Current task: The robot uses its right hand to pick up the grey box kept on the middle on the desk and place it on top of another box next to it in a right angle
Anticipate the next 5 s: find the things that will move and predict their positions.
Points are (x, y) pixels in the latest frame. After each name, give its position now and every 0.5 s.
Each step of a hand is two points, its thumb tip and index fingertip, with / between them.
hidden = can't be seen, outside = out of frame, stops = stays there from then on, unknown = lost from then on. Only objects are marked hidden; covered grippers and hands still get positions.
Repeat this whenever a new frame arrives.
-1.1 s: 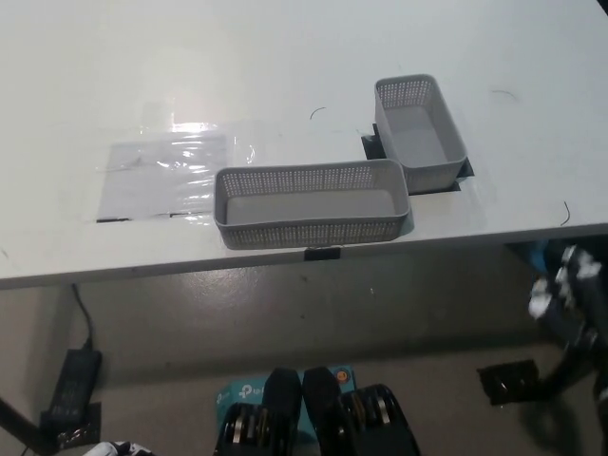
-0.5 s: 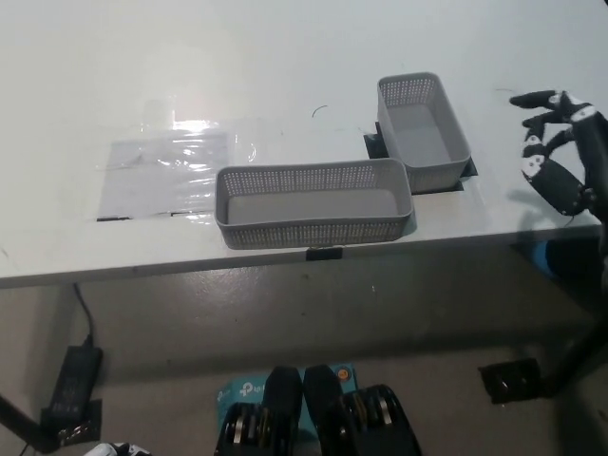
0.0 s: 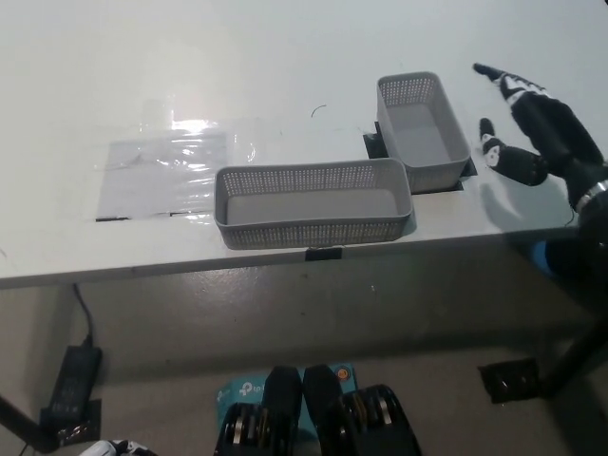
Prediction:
small grey perforated box: (422, 132) (422, 132) (423, 132) (428, 132) (423, 128) (423, 128) (445, 125) (469, 104) (461, 70) (387, 79) (341, 130)
right robot hand: (485, 120)/(474, 66) (447, 158)/(429, 102) (434, 192)/(409, 143) (447, 187)/(419, 148) (426, 188)/(395, 151) (423, 180)/(397, 147) (429, 159)/(417, 134) (436, 129)/(435, 111) (430, 97)/(429, 80) (359, 113)/(357, 97) (320, 161)/(316, 143)

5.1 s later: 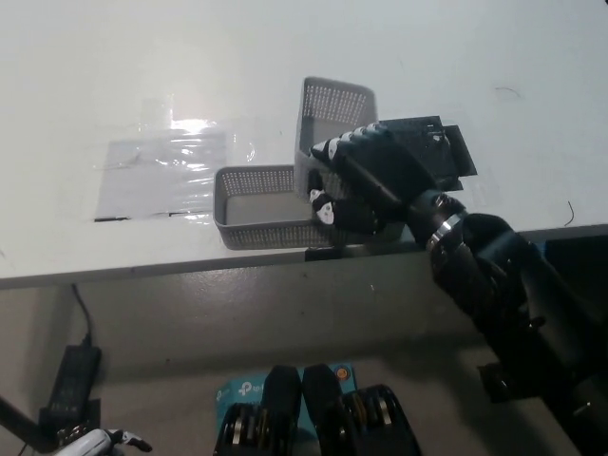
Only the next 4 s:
small grey perforated box: (334, 142) (316, 168) (316, 172) (308, 167) (300, 163) stops
right robot hand: (314, 171)/(311, 153) (297, 201)/(292, 184) (296, 216)/(288, 199) (291, 233)/(268, 191) (290, 245)/(252, 185) (291, 247)/(247, 181) (320, 215)/(283, 130) (446, 216)/(428, 147) (518, 307)/(502, 279)

